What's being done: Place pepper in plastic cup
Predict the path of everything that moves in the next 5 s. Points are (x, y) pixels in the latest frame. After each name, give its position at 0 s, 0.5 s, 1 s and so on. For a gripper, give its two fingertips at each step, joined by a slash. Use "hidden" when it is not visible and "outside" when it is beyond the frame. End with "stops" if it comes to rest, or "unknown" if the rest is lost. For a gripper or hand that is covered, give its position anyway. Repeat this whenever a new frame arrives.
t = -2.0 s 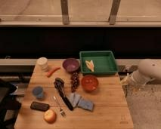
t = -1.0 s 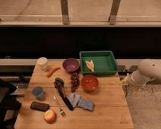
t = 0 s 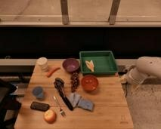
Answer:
robot's right gripper: (119, 82)/(134, 91) (104, 76)/(118, 82) (87, 72)/(101, 75) (76, 71)/(90, 72) (76, 71)/(90, 72) (70, 65)/(84, 66) (57, 60)/(70, 59) (47, 63)/(60, 60) (46, 66)/(58, 61) (46, 67)/(59, 64) (46, 70)/(59, 68)

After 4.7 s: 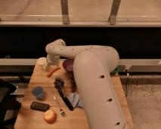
red chili pepper: (53, 72) (53, 72) (53, 72) (53, 72) (53, 72) (52, 71) (53, 70) (56, 67) (62, 62) (61, 59) (54, 58)
robot's right gripper: (46, 68)/(59, 66) (45, 71)/(58, 69) (46, 72)/(59, 70) (46, 73)/(59, 70) (45, 74)/(58, 72) (49, 74)/(56, 73) (52, 74)/(53, 73) (56, 71)/(57, 71) (64, 69)/(65, 68) (63, 67)/(64, 67) (57, 67)/(58, 67)

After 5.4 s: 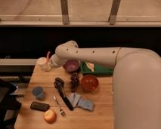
red chili pepper: (49, 58) (44, 62) (39, 66) (34, 71) (30, 77) (32, 81) (34, 84) (35, 86) (38, 88) (41, 89) (42, 90)
robot's right gripper: (53, 68)/(54, 68) (47, 73)/(48, 72) (47, 73)/(48, 72) (40, 81)/(41, 80) (34, 86)/(35, 86) (37, 90)/(38, 90) (39, 93)/(40, 92) (37, 97)/(44, 94) (33, 100)/(48, 93) (33, 99)/(48, 92) (33, 92)/(49, 85)

